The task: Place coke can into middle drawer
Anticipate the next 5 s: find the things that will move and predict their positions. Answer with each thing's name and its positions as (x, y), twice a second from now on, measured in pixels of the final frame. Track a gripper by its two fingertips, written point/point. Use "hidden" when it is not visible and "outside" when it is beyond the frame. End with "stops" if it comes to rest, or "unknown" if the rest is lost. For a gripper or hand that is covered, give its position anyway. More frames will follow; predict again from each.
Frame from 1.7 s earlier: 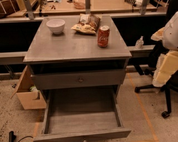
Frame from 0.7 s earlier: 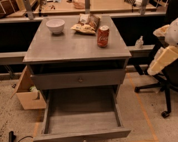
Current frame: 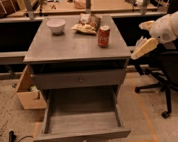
red coke can: (103, 36) (103, 36) (103, 36) (103, 36) (103, 36) (100, 36) (96, 35) (94, 33) (93, 34) (91, 35) (88, 46)
robot gripper: (133, 57)/(140, 26) (121, 50)/(131, 27) (115, 47)/(127, 27) (110, 46)/(123, 27) (99, 44)/(113, 27) (93, 41)/(101, 30) (89, 37)/(96, 28) (87, 34)/(93, 26) (86, 35)/(92, 27) (84, 37)/(90, 28) (81, 48)/(87, 39)

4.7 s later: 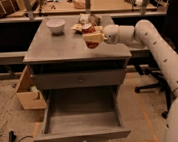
red coke can: (90, 35) (87, 51) (84, 67) (81, 84) (79, 91) (78, 99) (79, 106) (79, 110) (80, 114) (80, 119) (77, 121)
robot gripper: (84, 37)/(89, 29) (80, 53)/(86, 44) (77, 68)/(83, 59) (73, 87)/(79, 77) (71, 94)/(77, 83) (71, 102)/(76, 92) (71, 109)/(76, 100) (73, 114)/(77, 105) (73, 118)/(77, 109) (73, 122)/(77, 113) (71, 126)/(78, 114)

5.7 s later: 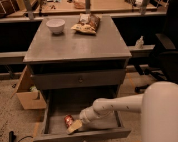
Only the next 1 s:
robot gripper: (68, 132)/(80, 113) (69, 129)/(77, 114) (74, 125)/(76, 119)

